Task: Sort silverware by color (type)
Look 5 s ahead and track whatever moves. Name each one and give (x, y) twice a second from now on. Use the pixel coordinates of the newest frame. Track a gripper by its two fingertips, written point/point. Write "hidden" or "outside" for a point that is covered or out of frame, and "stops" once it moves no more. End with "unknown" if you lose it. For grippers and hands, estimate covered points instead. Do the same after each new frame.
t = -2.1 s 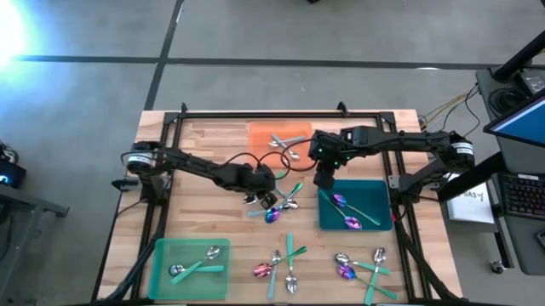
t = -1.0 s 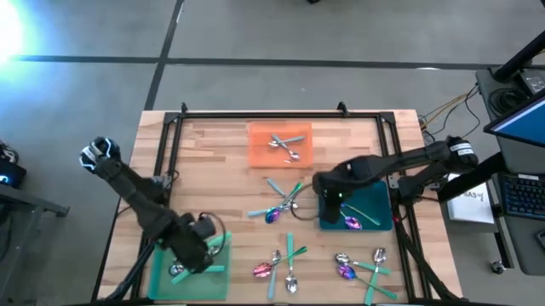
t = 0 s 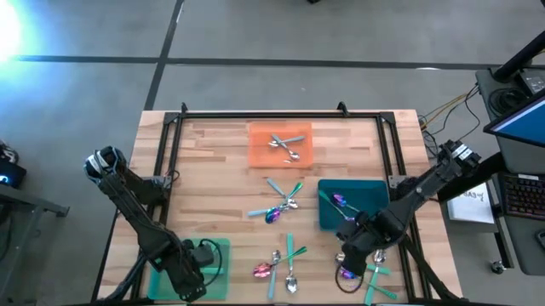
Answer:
iridescent purple spoon: (366, 281) (366, 281) (366, 281) (366, 281) (367, 281) (370, 276) (362, 241) (352, 210) (352, 210) (352, 216) (352, 216)
robot's left gripper: (200, 277)/(202, 284) (225, 276)/(225, 285) (227, 276)/(227, 285) (227, 277)/(227, 286) (226, 277)/(226, 286) (226, 277)/(226, 285) (229, 272)/(230, 281) (230, 270)/(231, 279) (229, 270)/(230, 278) (229, 268)/(230, 276) (224, 262)/(223, 271)
robot's right gripper: (353, 256)/(354, 252) (366, 271)/(367, 267) (364, 283)/(366, 279) (364, 284)/(366, 280) (366, 282)/(367, 280) (367, 279)/(367, 279) (349, 232)/(349, 232) (346, 208)/(346, 208) (347, 217)/(350, 211) (362, 248)/(365, 245) (376, 279)/(382, 276)

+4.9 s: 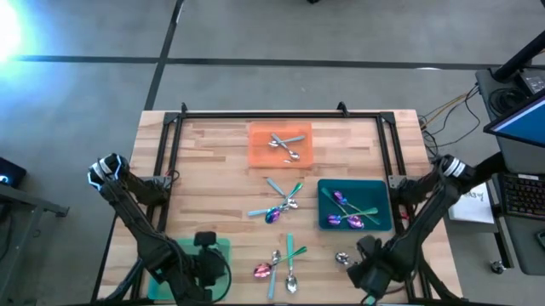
green-handled silver spoon: (376, 275) (373, 275) (371, 275) (364, 269) (346, 257) (304, 242) (286, 242) (278, 240) (274, 238) (255, 248) (219, 256)
robot's left gripper: (226, 264)/(225, 273) (221, 260)/(220, 269) (218, 260)/(217, 269) (221, 258)/(221, 266) (236, 251)/(238, 259) (262, 242)/(265, 250) (271, 238)/(275, 246) (276, 233)/(280, 240) (277, 235)/(278, 237) (259, 248)/(260, 250) (199, 277)/(200, 278)
robot's right gripper: (371, 273)/(377, 270) (375, 290)/(382, 287) (372, 289)/(378, 285) (369, 285)/(371, 283) (343, 260)/(344, 258) (287, 240)/(287, 237) (277, 240)/(278, 236) (272, 242)/(273, 238) (276, 245)/(276, 235) (308, 260)/(309, 247) (340, 266)/(344, 256)

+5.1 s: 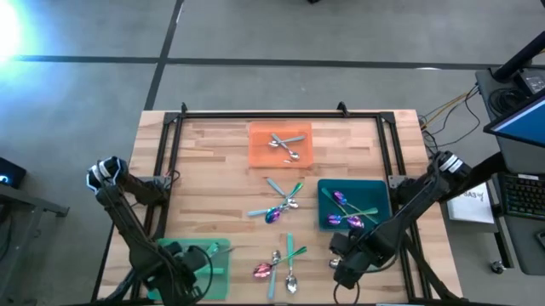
green-handled silver spoon: (211, 257) (203, 269) (201, 272) (201, 272) (201, 272) (201, 272) (201, 272) (201, 272) hidden hidden hidden
green-handled silver spoon: (357, 264) (357, 264) (357, 264) (357, 264) (355, 265) (347, 263) (314, 252) (282, 246) (266, 247) (252, 247) (232, 257)
robot's left gripper: (191, 278)/(192, 279) (178, 280)/(183, 290) (191, 273)/(195, 282) (195, 271)/(199, 278) (199, 267)/(203, 275) (213, 257)/(217, 265) (241, 250)/(244, 260) (254, 246)/(258, 256) (258, 238)/(260, 244) (259, 243)/(259, 244) (237, 260)/(238, 261)
robot's right gripper: (342, 269)/(346, 258) (351, 275)/(354, 265) (351, 271)/(353, 260) (350, 270)/(352, 260) (350, 268)/(351, 262) (341, 260)/(341, 259) (283, 239)/(283, 239) (265, 244)/(265, 243) (251, 251)/(251, 250) (256, 252)/(256, 244) (287, 252)/(288, 243)

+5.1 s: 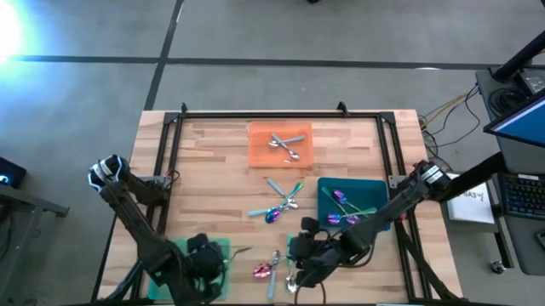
green-handled silver spoon: (227, 259) (204, 269) stops
iridescent pink spoon: (279, 262) (279, 262) (279, 262) (279, 262) (279, 261) (279, 258) (279, 256) (288, 236) (322, 206) (348, 202) (350, 205)
robot's left gripper: (227, 267)/(227, 268) (193, 273)/(195, 278) (189, 270)/(193, 281) (189, 270)/(193, 280) (190, 270)/(193, 280) (191, 269)/(194, 279) (194, 268)/(197, 277) (202, 264)/(205, 274) (207, 260)/(211, 269) stops
robot's right gripper: (288, 256)/(289, 247) (289, 261)/(289, 253) (286, 260)/(286, 252) (284, 262)/(284, 256) (286, 261)/(286, 254) (287, 260)/(287, 256) (288, 256)/(288, 256) (297, 237)/(297, 236) (334, 208)/(334, 208) (357, 207)/(358, 207) (352, 212)/(356, 207)

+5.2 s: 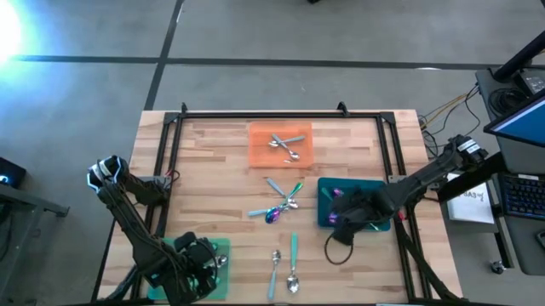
green-handled silver spoon: (293, 263) (293, 263) (293, 263) (293, 263) (293, 263) (294, 259) (291, 251) (269, 238) (253, 239) (248, 236) (247, 231)
robot's left gripper: (213, 258)/(217, 267) (215, 259)/(218, 269) (216, 260)/(220, 270) (217, 261)/(221, 270) (217, 262)/(221, 271) (217, 262)/(221, 271) (225, 255)/(229, 264) (242, 232)/(248, 241) (246, 227)/(252, 236) (255, 224)/(262, 232) (259, 224)/(261, 227)
robot's right gripper: (336, 222)/(338, 215) (314, 253)/(311, 248) (309, 260)/(305, 256) (300, 262)/(296, 259) (296, 260)/(292, 258) (297, 260)/(294, 258) (298, 250)/(297, 249) (271, 235)/(270, 233) (252, 239)/(252, 236) (248, 237)/(248, 235) (248, 233)/(248, 231)

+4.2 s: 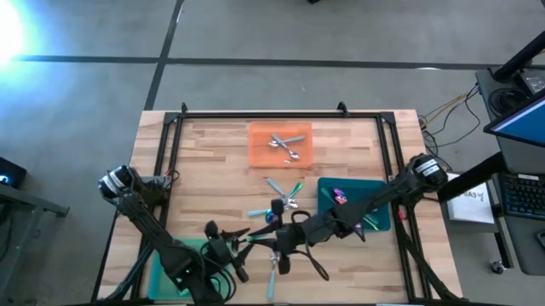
green-handled silver spoon: (249, 239) (248, 234) (247, 229) (233, 247) (215, 261) (207, 268) stops
small blue-handled spoon: (273, 274) (273, 274) (273, 274) (273, 274) (273, 274) (273, 274) (273, 274) (273, 274) (273, 274) (276, 270) (282, 261)
robot's left gripper: (251, 229)/(257, 238) (256, 221)/(262, 228) (260, 228)/(261, 229) (236, 255)/(236, 257) (181, 273)/(183, 278) (180, 269)/(184, 280) (183, 260)/(184, 270) stops
robot's right gripper: (249, 238)/(249, 236) (248, 236)/(248, 234) (253, 232)/(253, 223) (277, 233)/(278, 220) (278, 241)/(279, 232) (282, 243)/(285, 236) (276, 255)/(281, 249) (274, 262)/(279, 257) (270, 266)/(275, 261) (271, 262)/(276, 257) (283, 247)/(288, 240)

